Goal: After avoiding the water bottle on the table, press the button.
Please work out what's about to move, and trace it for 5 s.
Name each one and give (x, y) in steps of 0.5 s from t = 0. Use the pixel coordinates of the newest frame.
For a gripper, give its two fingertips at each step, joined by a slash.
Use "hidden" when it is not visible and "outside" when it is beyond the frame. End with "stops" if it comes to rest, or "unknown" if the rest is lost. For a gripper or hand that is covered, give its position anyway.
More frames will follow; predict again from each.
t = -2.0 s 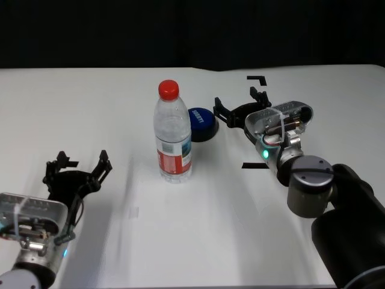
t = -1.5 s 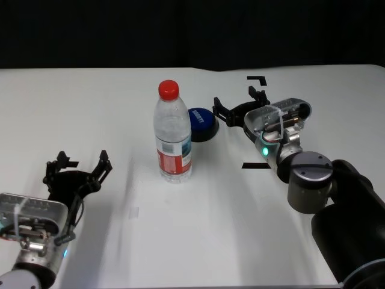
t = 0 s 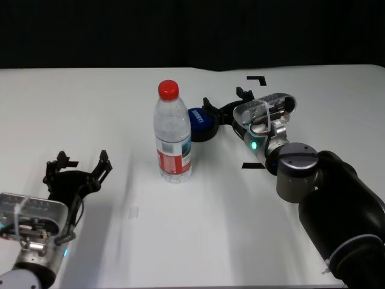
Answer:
robot's right gripper: (206, 93)/(238, 84) (201, 94)/(233, 85) (199, 95)/(230, 86) (198, 100)/(229, 90) (198, 104)/(229, 94) (199, 108)/(229, 98) (199, 109)/(229, 99) (199, 100)/(230, 91) (201, 90)/(233, 81) (206, 85)/(239, 77) (211, 87)/(245, 79)

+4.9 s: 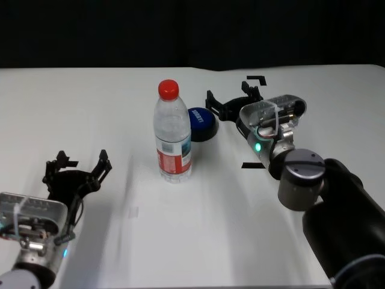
robot's right gripper: (210, 86)/(244, 79) (215, 90)/(249, 83) (219, 96)/(253, 88) (225, 103)/(260, 95) (230, 111)/(266, 103) (233, 120)/(269, 112) (232, 130)/(268, 120) (230, 137)/(266, 127) (230, 140)/(266, 130) (233, 140)/(269, 130) (234, 140)/(270, 130)

